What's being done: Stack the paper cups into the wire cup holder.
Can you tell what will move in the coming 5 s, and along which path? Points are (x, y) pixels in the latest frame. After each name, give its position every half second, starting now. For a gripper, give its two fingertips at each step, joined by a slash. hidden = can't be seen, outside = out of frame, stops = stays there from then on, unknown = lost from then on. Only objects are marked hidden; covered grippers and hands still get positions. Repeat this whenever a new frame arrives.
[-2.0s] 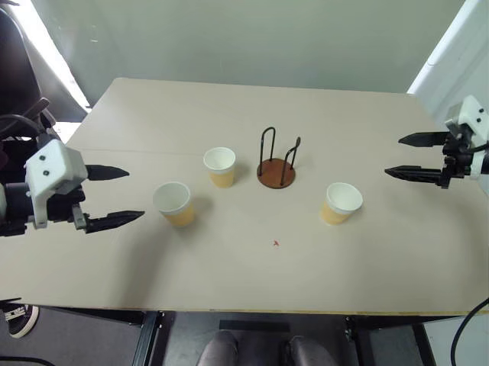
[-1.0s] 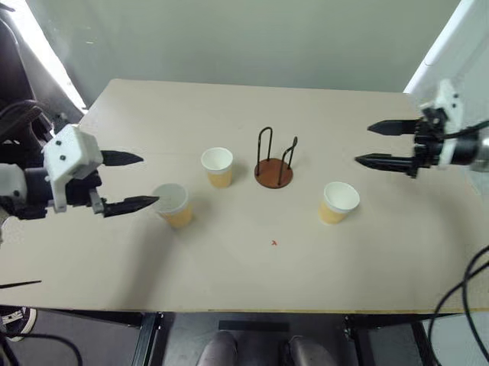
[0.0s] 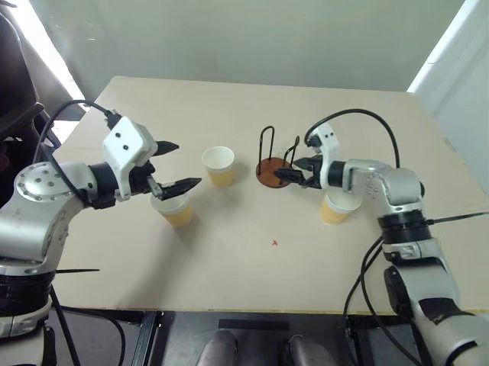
wire cup holder with wooden base: (277, 162) (277, 162) (280, 192) (276, 235) stops
yellow paper cup: (341, 204) (341, 204) (341, 204) (341, 204) (341, 204) (341, 204) (341, 204) (344, 195) (337, 184) (308, 189) (291, 196)
left gripper: (180, 146)/(202, 179) (181, 146)/(204, 179) (198, 167)/(209, 205) (221, 211)/(217, 255) (222, 214)/(217, 258) (224, 204)/(221, 245) (222, 191)/(222, 232) (218, 191)/(219, 231) (214, 187)/(217, 227) (208, 178)/(213, 220) (189, 168)/(196, 212)
right gripper: (293, 162)/(274, 173) (277, 155)/(270, 159) (276, 183)/(274, 186) (275, 230)/(273, 234) (281, 239)/(283, 257) (318, 212)/(321, 251) (337, 192)/(336, 226) (340, 192)/(333, 215) (344, 183)/(331, 198) (315, 190)/(304, 207) (297, 199)/(289, 216)

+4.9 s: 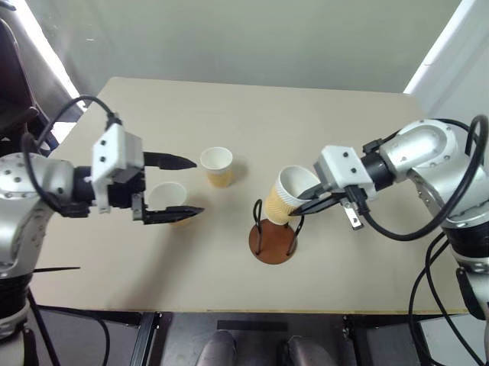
yellow paper cup: (291, 194) (290, 202) (283, 216) (278, 225) stops
yellow paper cup: (174, 204) (174, 204) (174, 204) (174, 205) (176, 206) (233, 121) (283, 164) (291, 189) (287, 199) (284, 216) (283, 220)
left gripper: (197, 165)/(205, 209) (163, 179)/(170, 223) (165, 190)/(170, 228) (171, 198)/(175, 229) (180, 208)/(185, 217) (224, 125)/(239, 143) (278, 169)/(284, 186) (287, 197)/(288, 210) (283, 208)/(281, 219) (290, 212)/(269, 232) (270, 194)/(253, 217)
right gripper: (296, 197)/(288, 214) (305, 197)/(299, 216) (344, 168)/(342, 200) (368, 154)/(369, 197) (372, 156)/(371, 203) (371, 160)/(373, 214) (371, 169)/(371, 224) (371, 175)/(366, 230) (374, 175)/(366, 229) (375, 175)/(366, 228) (372, 172)/(364, 224)

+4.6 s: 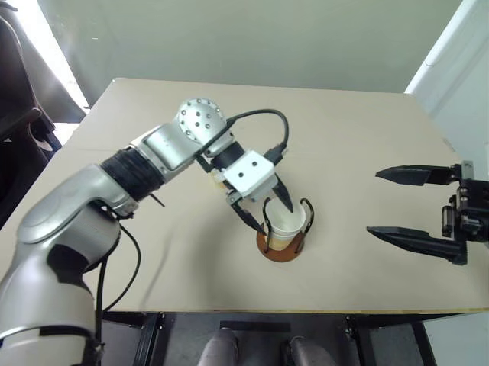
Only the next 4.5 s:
yellow paper cup: (220, 167) (220, 167) (220, 167) (232, 154) (252, 133) (275, 174) (282, 195) (290, 213) (285, 215) (281, 214)
left gripper: (293, 213)/(267, 235) (265, 190)/(250, 213) (236, 167)/(233, 190) (237, 153)/(241, 174) (248, 133)/(261, 149) (267, 175)/(274, 195) (281, 190)/(271, 213) (298, 198)/(270, 226) (237, 198)/(219, 232) (156, 205)/(157, 238)
right gripper: (375, 175)/(366, 228) (371, 171)/(364, 223) (366, 166)/(361, 218) (369, 167)/(364, 220) (371, 170)/(364, 223) (371, 175)/(364, 229) (375, 173)/(366, 228) (376, 174)/(365, 228) (376, 174)/(369, 219) (379, 176)/(375, 209)

